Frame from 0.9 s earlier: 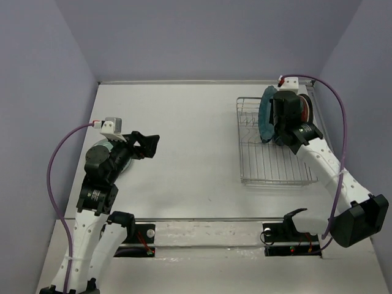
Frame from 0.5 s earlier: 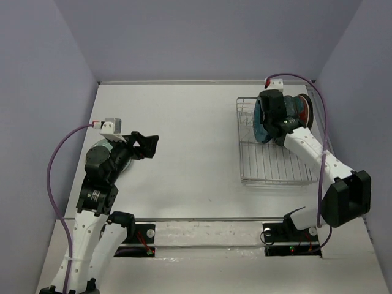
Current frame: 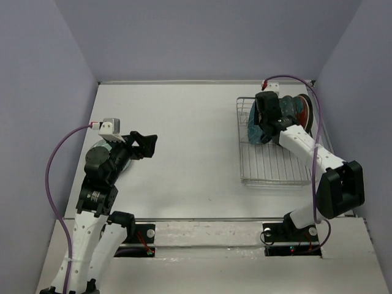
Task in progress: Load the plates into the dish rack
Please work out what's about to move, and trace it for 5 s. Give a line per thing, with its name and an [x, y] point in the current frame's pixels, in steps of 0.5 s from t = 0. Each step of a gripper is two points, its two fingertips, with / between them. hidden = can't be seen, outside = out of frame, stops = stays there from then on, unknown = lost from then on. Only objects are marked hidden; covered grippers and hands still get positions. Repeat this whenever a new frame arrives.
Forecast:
light green flower plate: [110, 159] [110, 159] [110, 159] [110, 159] [110, 159] [144, 164] [160, 165] [162, 164] [212, 117] [253, 102] [257, 109]
robot's left gripper: [137, 135]/[156, 135] [134, 134]/[154, 134] [116, 131]/[137, 126] [106, 130]/[128, 123] [108, 131]/[130, 125] [110, 132]/[132, 126] [113, 132]/[135, 127] [114, 132]/[136, 127] [117, 132]/[138, 128] stops
robot's right gripper: [261, 116]/[270, 116] [248, 101]/[265, 103] [160, 139]/[172, 138] [135, 155]/[142, 156] [128, 159]/[130, 159] [158, 163]/[158, 163] [180, 163]/[184, 164] [177, 166]/[177, 166] [214, 116]/[214, 116] [273, 101]/[273, 101] [273, 106]/[273, 106]

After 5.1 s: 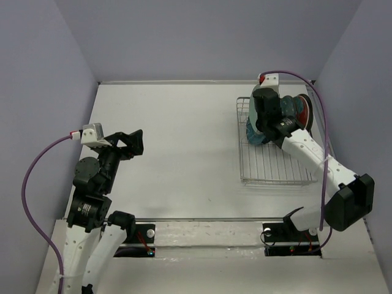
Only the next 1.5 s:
light green flower plate: [257, 110] [252, 120] stops
robot's right gripper: [273, 106]/[273, 106] [264, 119]/[264, 119] [254, 118]/[268, 120] [272, 107]/[294, 111]

